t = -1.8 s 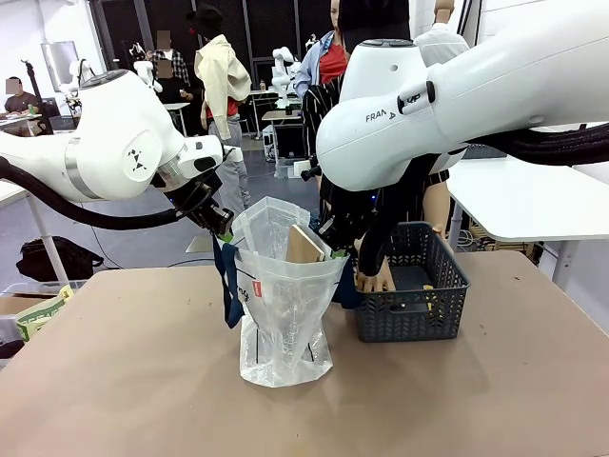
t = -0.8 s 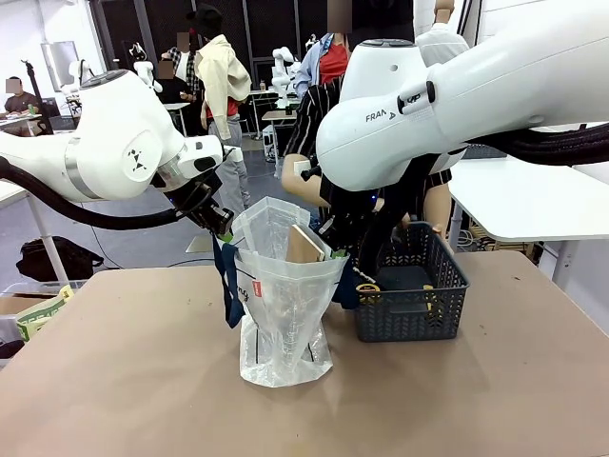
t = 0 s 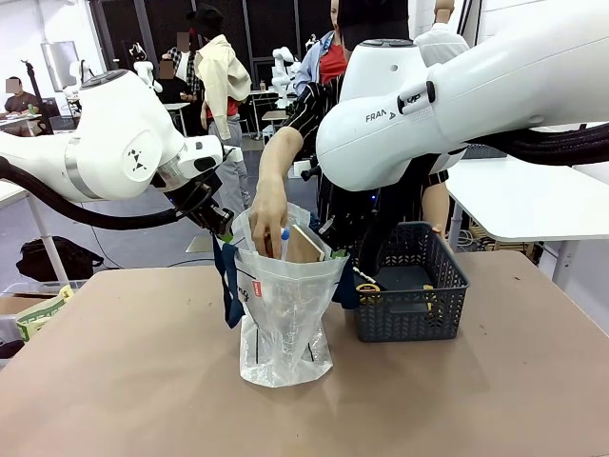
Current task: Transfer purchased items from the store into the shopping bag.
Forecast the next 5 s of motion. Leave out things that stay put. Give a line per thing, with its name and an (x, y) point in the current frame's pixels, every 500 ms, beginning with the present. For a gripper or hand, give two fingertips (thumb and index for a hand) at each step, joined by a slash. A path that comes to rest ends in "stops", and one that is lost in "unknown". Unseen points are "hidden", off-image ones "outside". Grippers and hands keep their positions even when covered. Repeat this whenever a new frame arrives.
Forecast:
yellow-handled scissors: (368, 291) (368, 291) (368, 291) hidden hidden hidden hidden hidden (279, 195) hidden hidden
yellow and black tool: (428, 297) (428, 297) (428, 297) (428, 297) (428, 297) (424, 298) (413, 264) hidden (274, 203) hidden hidden
hand on the left: (284, 238)/(277, 257) (338, 258)/(328, 270) (393, 278)/(379, 283) (407, 283)/(394, 290) (420, 288)/(410, 296) (427, 292)/(419, 302) (408, 265)/(397, 269) (328, 189)/(322, 195) (286, 206)/(271, 208) (305, 241)/(275, 257) (315, 185)/(308, 191)

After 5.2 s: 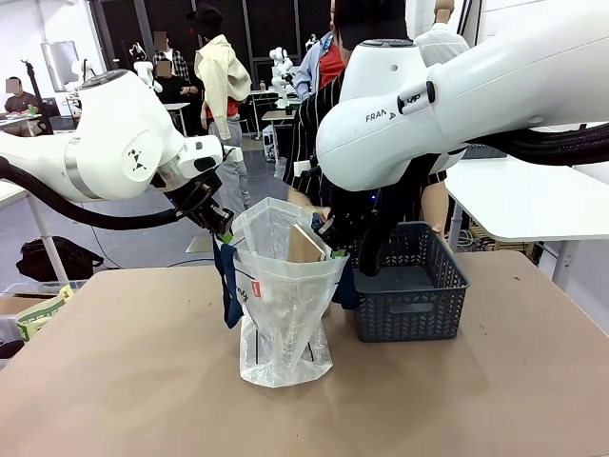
translucent shopping bag with blue handles: (285, 295) (283, 298) (281, 300) (279, 303) (275, 302) (272, 302) stops
dark gray plastic basket: (407, 283) (399, 267) (391, 251) (378, 229) (388, 222) (421, 204) (446, 178) (476, 175) (507, 177) (529, 179) (537, 181)
flat brown box: (301, 278) (293, 281) (286, 284) (279, 288) (275, 292) (272, 295) (271, 296) (271, 297) stops
hand on the left: (330, 211)/(325, 222) (332, 205)/(332, 221) (335, 199)/(339, 221) (322, 190)/(332, 212) (331, 195)/(342, 217) (365, 179)/(380, 199) (407, 169)/(427, 179) (444, 165)/(467, 176) (480, 163)/(505, 177) (504, 164)/(529, 181) (512, 172)/(534, 187)
hand on the right: (435, 230)/(451, 253) (427, 216)/(441, 239) (418, 202)/(430, 224) (398, 184)/(413, 202) (391, 178)/(408, 193) outside outside outside outside (475, 152)/(490, 165) (482, 156)/(496, 171)
robot's left gripper: (228, 241)/(228, 241) (250, 236)/(249, 236) (258, 232)/(258, 232) (269, 233)/(269, 233) (272, 227)/(272, 227) (275, 226)/(274, 226) (277, 221)/(274, 225) (279, 216)/(276, 221) (278, 217)/(279, 220) stops
robot's right gripper: (339, 260)/(338, 261) (318, 256)/(317, 256) (299, 253)/(298, 254) (278, 255)/(278, 255) (264, 259)/(264, 260) (258, 260)/(258, 260) (256, 260)/(256, 261) (250, 262)/(250, 262) (247, 264)/(247, 265) (244, 263)/(244, 264) (243, 263)/(243, 264)

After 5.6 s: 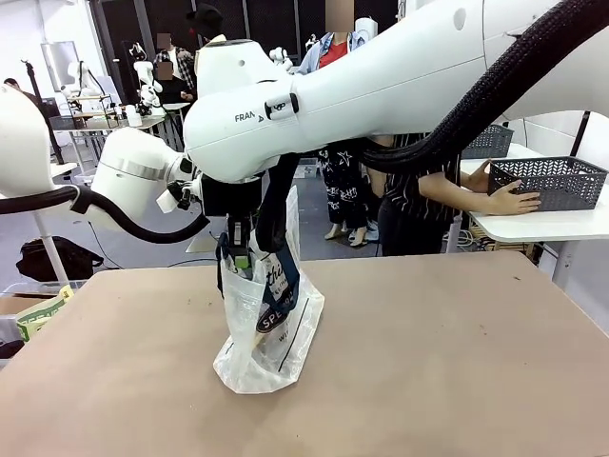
robot's left gripper: (278, 214)/(283, 216) (298, 217)/(298, 217) (298, 230)/(294, 228) (298, 236)/(296, 235) (296, 236)/(296, 236) (296, 236)/(296, 236) (297, 235)/(297, 235) (299, 234)/(299, 234) (300, 235)/(300, 235) (295, 234)/(294, 234) (293, 233)/(293, 233)
robot's right gripper: (241, 266)/(241, 266) (242, 270)/(242, 271) (241, 268)/(241, 268) (241, 267)/(241, 268) (239, 265)/(239, 265) (239, 260)/(238, 267) (242, 247)/(237, 269) (251, 234)/(242, 266) (273, 218)/(261, 250) (305, 212)/(292, 244) (370, 192)/(345, 217)

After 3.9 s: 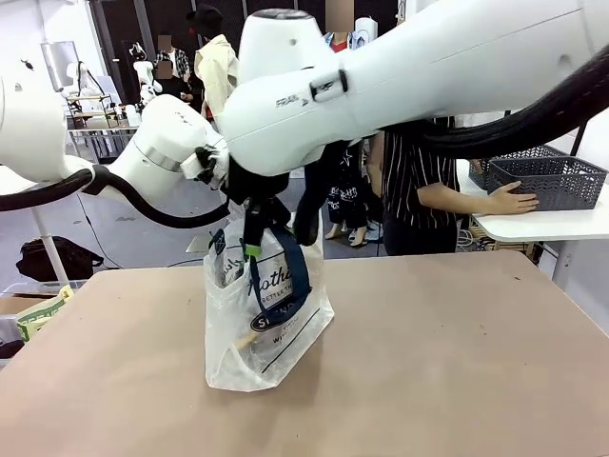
translucent shopping bag with blue handles: (265, 300) (265, 300) (264, 299) (263, 299) (261, 299) (260, 297) (245, 296) (174, 305) (103, 314) (62, 318) (64, 313)
flat brown box: (255, 306) (255, 306) (255, 306) (255, 306) (255, 306) (254, 305) (238, 306) (165, 320) (92, 334) (48, 345) (49, 351)
robot's left gripper: (302, 235)/(302, 235) (295, 234)/(295, 234) (294, 233)/(293, 233) (293, 233)/(293, 233) (291, 232)/(291, 232) (290, 233)/(290, 233) (270, 223)/(270, 222) (197, 216)/(197, 216) (93, 219)/(92, 219) (66, 235)/(60, 234) (65, 190)/(35, 184)
robot's right gripper: (262, 222)/(251, 254) (303, 212)/(290, 244) (347, 195)/(326, 223) (477, 199)/(438, 209) (559, 241)/(509, 235) (582, 255)/(529, 245) stops

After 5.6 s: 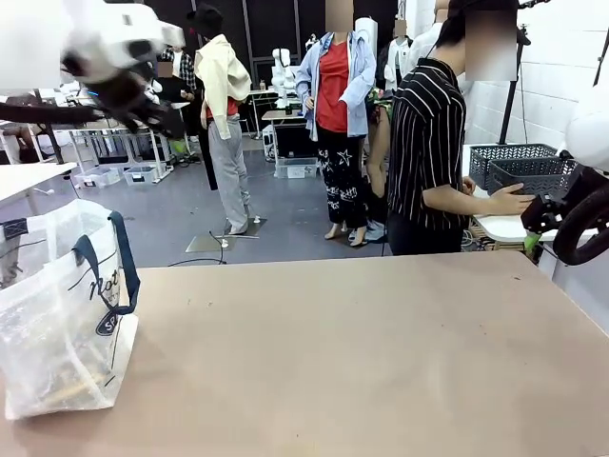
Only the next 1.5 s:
robot's left gripper: (191, 153)/(150, 137) (274, 205)/(243, 196) (276, 224)/(246, 218) (279, 225)/(249, 218)

